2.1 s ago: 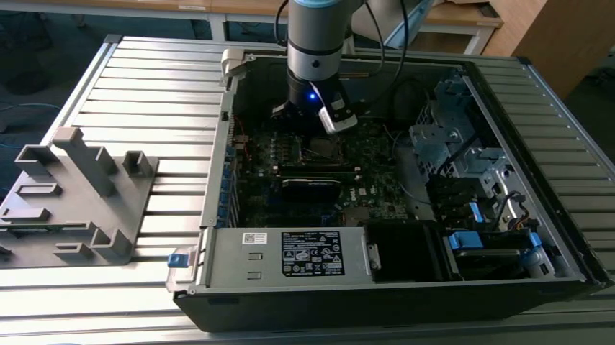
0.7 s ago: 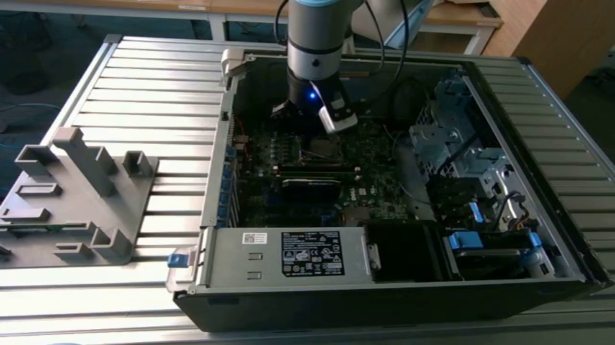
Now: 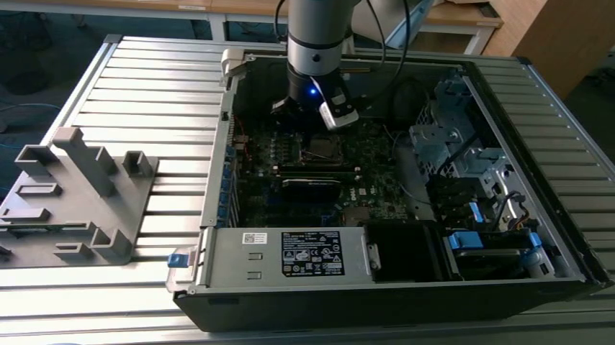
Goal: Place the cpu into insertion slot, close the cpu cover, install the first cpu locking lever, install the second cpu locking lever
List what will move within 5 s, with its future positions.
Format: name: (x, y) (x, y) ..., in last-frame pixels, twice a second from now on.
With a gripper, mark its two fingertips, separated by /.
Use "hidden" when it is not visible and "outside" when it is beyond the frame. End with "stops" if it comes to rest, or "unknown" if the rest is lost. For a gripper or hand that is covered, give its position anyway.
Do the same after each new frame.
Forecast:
gripper: (309, 146)/(309, 146) (310, 144)/(309, 144) (310, 144)/(309, 144) (313, 144)/(312, 144) (320, 144)/(319, 144) (325, 143)/(325, 143) stops

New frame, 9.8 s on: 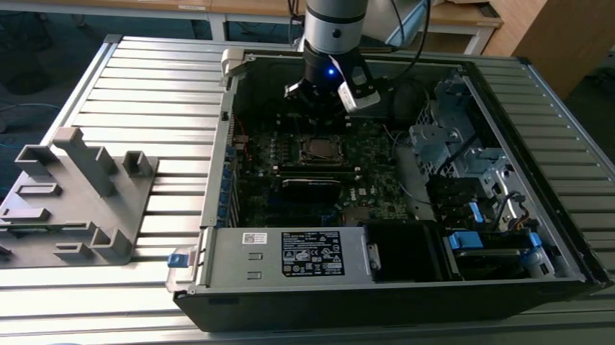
gripper: (322, 133)/(322, 133) (321, 133)/(321, 133) (321, 133)/(321, 133) (321, 132)/(321, 132) (321, 132)/(320, 132) (317, 132)/(316, 132) (311, 133)/(311, 133) (306, 133)/(306, 133) stops

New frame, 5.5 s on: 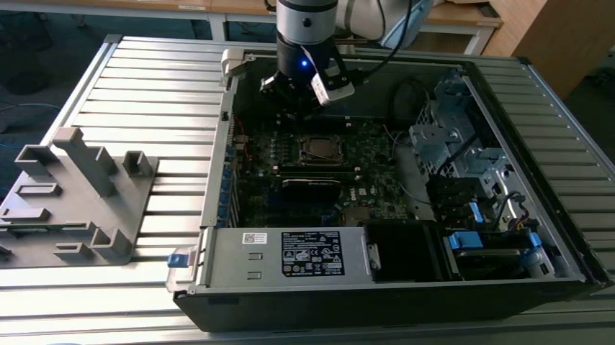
gripper: (303, 130)/(303, 130) (298, 130)/(298, 130) (296, 130)/(296, 130) (296, 129)/(296, 129) (295, 127)/(294, 127) (293, 124)/(292, 124) (292, 121)/(291, 121) (291, 120)/(291, 120) (290, 118)/(290, 118) stops

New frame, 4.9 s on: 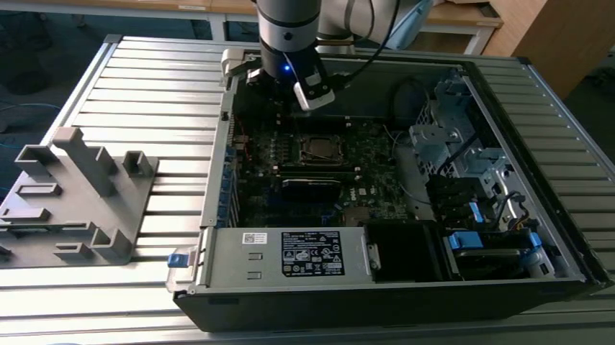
metal cpu locking lever: (296, 124) (297, 123) (299, 123) (300, 122) (301, 122) (305, 122) (311, 124) (316, 127) stops
gripper: (289, 114)/(289, 114) (289, 115)/(289, 115) (290, 114)/(289, 114) (292, 115)/(292, 114) (296, 115)/(296, 115) (300, 115)/(300, 115) (305, 115)/(305, 115) (307, 115)/(307, 115) (307, 115)/(307, 115) (308, 119)/(307, 119) (308, 122)/(308, 122)

